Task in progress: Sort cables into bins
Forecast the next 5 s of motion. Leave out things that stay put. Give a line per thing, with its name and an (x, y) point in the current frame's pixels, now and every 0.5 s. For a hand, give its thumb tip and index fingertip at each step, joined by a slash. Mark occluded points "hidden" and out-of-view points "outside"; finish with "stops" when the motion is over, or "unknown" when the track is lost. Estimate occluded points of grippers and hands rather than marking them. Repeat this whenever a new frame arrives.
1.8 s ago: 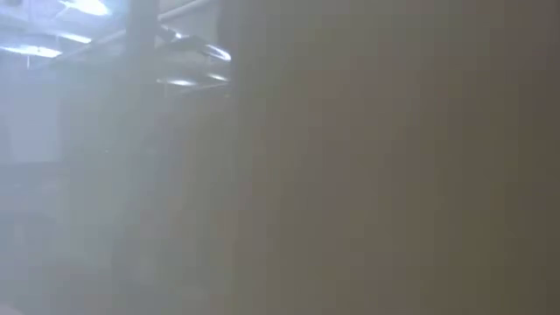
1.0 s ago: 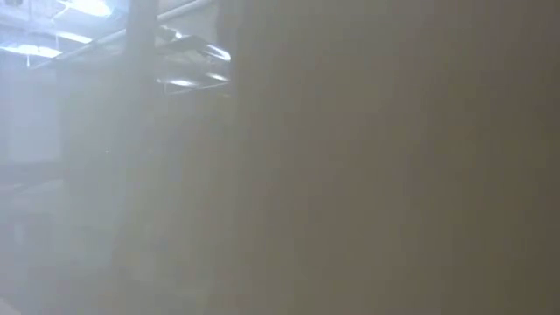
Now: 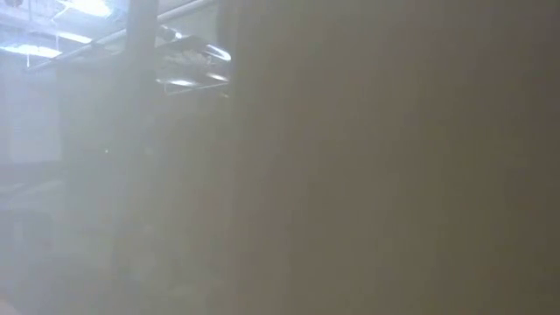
glossy white plastic bin: (280, 157) (280, 157) (280, 157) (280, 157) (280, 157) (324, 157) (355, 157) (348, 157) stops
human hand: outside outside outside outside outside (91, 51)/(87, 48) (91, 51)/(87, 48) (89, 51)/(85, 49) (76, 63)/(70, 63) (66, 80)/(59, 82) (67, 91)/(62, 94)

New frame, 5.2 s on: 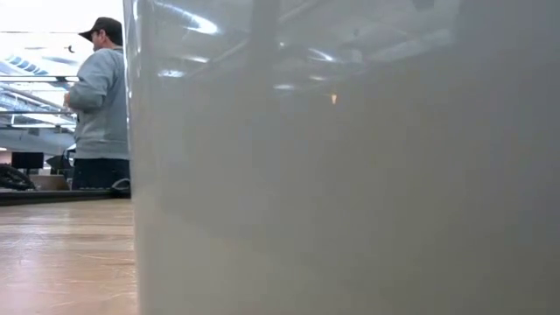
glossy white plastic bin: (346, 157) (346, 157) (329, 157) (295, 157) (280, 157) stops

